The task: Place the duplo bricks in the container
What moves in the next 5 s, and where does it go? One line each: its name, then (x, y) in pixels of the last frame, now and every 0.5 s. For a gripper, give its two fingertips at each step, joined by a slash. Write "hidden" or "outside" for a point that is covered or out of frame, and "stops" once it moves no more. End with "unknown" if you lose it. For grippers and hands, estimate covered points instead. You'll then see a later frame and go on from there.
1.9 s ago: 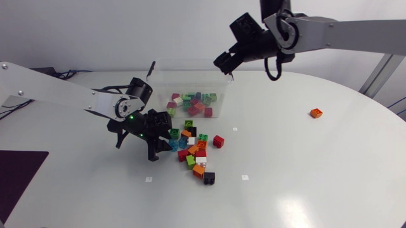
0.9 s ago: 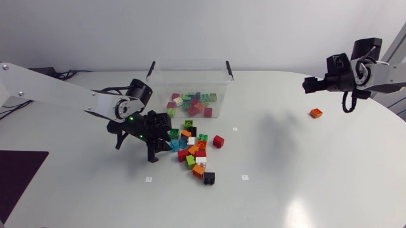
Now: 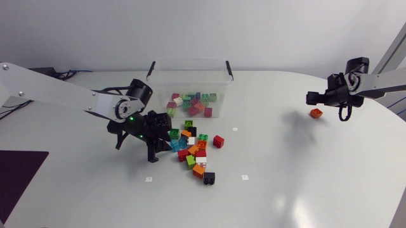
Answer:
orange duplo brick: (316, 113) (316, 113) (316, 113) (309, 103) (277, 84) (245, 66) (222, 59) (210, 77) (203, 106) (201, 110) (201, 111)
translucent blue duplo brick: (174, 146) (176, 146) (177, 146) (177, 146) (177, 146) (177, 146) (178, 146) (178, 146) (178, 146) (175, 134) (172, 120)
robot's left gripper: (171, 144)/(171, 153) (172, 144)/(173, 154) (173, 145)/(173, 154) (173, 146)/(173, 154) (172, 142)/(173, 155) (175, 138)/(177, 157) (177, 138)/(180, 157) (176, 139)/(179, 157) (177, 143)/(179, 157) (178, 145)/(179, 152) (172, 127)/(174, 135)
robot's right gripper: (304, 105)/(323, 107) (306, 111)/(322, 113) (309, 115)/(318, 116) (303, 109)/(310, 109) (276, 79)/(283, 78) (239, 66)/(246, 63) (215, 67)/(221, 64) (200, 69)/(209, 65) (199, 77)/(217, 68) (222, 99)/(242, 86) (227, 136)/(242, 120)

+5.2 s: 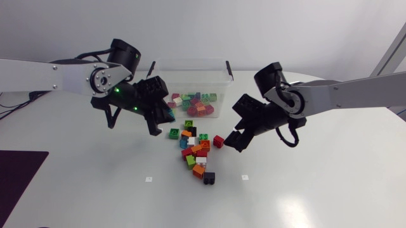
translucent blue duplo brick: (171, 114) (172, 70) (174, 61) (176, 77) (178, 96) (180, 106) stops
red duplo brick: (218, 141) (218, 141) (218, 141) (218, 139) (218, 136) (220, 124) (222, 100) (220, 74) (213, 62) (205, 63) (205, 74)
green duplo brick: (174, 134) (174, 134) (174, 134) (174, 134) (174, 134) (174, 134) (174, 134) (174, 134) (173, 136) (171, 140) (161, 113)
robot's left gripper: (171, 114)/(174, 122) (172, 65)/(177, 71) (173, 60)/(179, 65) (164, 54)/(179, 67) (155, 78)/(165, 97) (156, 108)/(159, 129) (168, 121)/(168, 142) (174, 126)/(173, 145) (178, 135)/(176, 150) (174, 143)/(173, 150) (165, 114)/(165, 122)
robot's right gripper: (223, 147)/(236, 131) (222, 156)/(233, 141) (221, 154)/(232, 139) (215, 150)/(224, 136) (217, 147)/(220, 143) (219, 130)/(222, 126) (223, 114)/(227, 109) (217, 84)/(221, 79) (209, 69)/(214, 65) (202, 70)/(206, 67) (200, 72)/(207, 67)

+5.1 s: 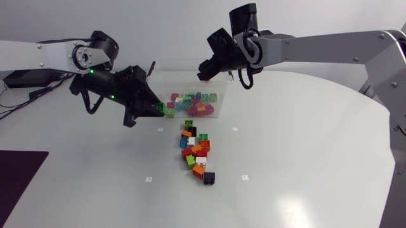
translucent blue duplo brick: (180, 106) (177, 106) (177, 106) (177, 106) (177, 106) (176, 111) (175, 115) (174, 117) (175, 111) (178, 106) (178, 106)
red duplo brick: (205, 76) (214, 101) (214, 101) (214, 101) (214, 101) (211, 102) (208, 103) (207, 103) (209, 100) (213, 98) (213, 98)
green duplo brick: (160, 108) (162, 60) (169, 56) (178, 59) (172, 96) (169, 103) (166, 110) (164, 114) (166, 108) (169, 100) (169, 100)
robot's left gripper: (164, 110)/(164, 118) (166, 62)/(169, 69) (171, 57)/(175, 62) (179, 60)/(183, 64) (176, 65)/(187, 76) (163, 75)/(174, 93) (159, 68)/(171, 87) (154, 94)/(162, 117) (162, 107)/(168, 125) (160, 105)/(167, 125) (154, 108)/(160, 131)
robot's right gripper: (199, 72)/(208, 65) (194, 74)/(211, 63) (203, 101)/(220, 87) (209, 160)/(220, 139) (206, 184)/(212, 159) (209, 196)/(214, 173) (207, 201)/(211, 177) stops

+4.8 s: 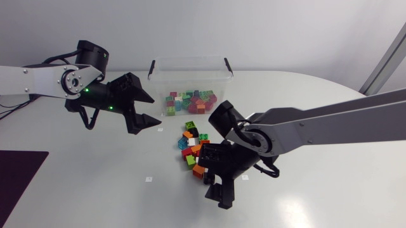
black duplo brick: (209, 178) (209, 178) (209, 178) (216, 153) (223, 128) (221, 106) (217, 83) (212, 68) (204, 79) (196, 91) (189, 100)
translucent blue duplo brick: (183, 143) (183, 143) (183, 143) (183, 143) (183, 143) hidden hidden hidden hidden hidden (174, 63)
robot's left gripper: (155, 104)/(161, 127) (152, 112)/(158, 135) (160, 123)/(163, 149) (175, 128)/(178, 153) (177, 122)/(186, 142) (175, 132)/(184, 151) (180, 140)/(186, 151) (181, 142)/(184, 147) (170, 125)/(173, 130) (165, 70)/(169, 75) (175, 62)/(179, 65)
robot's right gripper: (207, 202)/(210, 178) (206, 195)/(209, 172) (209, 192)/(210, 179) (214, 173)/(215, 167) (222, 140)/(224, 134) (220, 108)/(223, 102) (210, 81)/(214, 76) (211, 72)/(215, 69) (204, 70)/(213, 63) (202, 74)/(217, 63) (214, 73)/(230, 61)

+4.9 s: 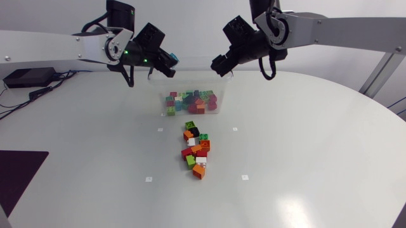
translucent blue duplo brick: (173, 59) (178, 79) (183, 99) stops
red duplo brick: (187, 153) (187, 153) (187, 153) (187, 153) (187, 153) (187, 153) (178, 144) (166, 130) (158, 129) (150, 122) (146, 110)
robot's left gripper: (173, 61)/(178, 64) (177, 57)/(182, 61) (166, 61)/(181, 74) (162, 97)/(172, 119) (177, 136)/(182, 158) (185, 144)/(189, 166) (187, 153)/(188, 161) (166, 131)/(168, 137) (158, 130)/(160, 136) (148, 121)/(151, 128) (146, 108)/(148, 114)
robot's right gripper: (210, 71)/(226, 59) (220, 93)/(236, 80) (219, 126)/(230, 110) (213, 143)/(222, 125) (216, 161)/(223, 140) (216, 165)/(223, 143) (212, 176)/(218, 153) (211, 191)/(215, 171) (202, 191)/(206, 171) (196, 184)/(201, 166) (197, 184)/(200, 171)

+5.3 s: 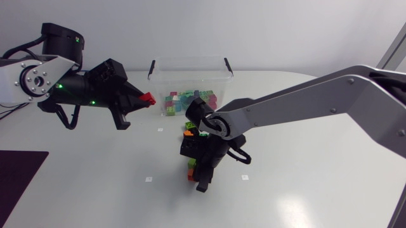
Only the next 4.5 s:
red duplo brick: (147, 100) (155, 73) (166, 86) (178, 100) (185, 108) stops
orange duplo brick: (193, 175) (198, 160) (202, 132) (206, 104) (207, 87) (202, 85) (198, 83) (206, 89) (209, 91) (209, 91)
robot's left gripper: (147, 101)/(150, 107) (154, 75)/(158, 81) (169, 62)/(173, 66) (174, 54)/(186, 66) (161, 50)/(176, 66) (164, 89)/(174, 111) (174, 110)/(181, 134) (181, 124)/(185, 148) (183, 145)/(188, 168) (188, 149)/(197, 170)
robot's right gripper: (196, 184)/(198, 176) (201, 169)/(203, 163) (209, 152)/(212, 147) (211, 125)/(214, 120) (205, 86)/(209, 82) (202, 69)/(206, 66) (196, 70)/(205, 63) (202, 67)/(218, 55) (219, 99)/(235, 84) (222, 113)/(238, 97)

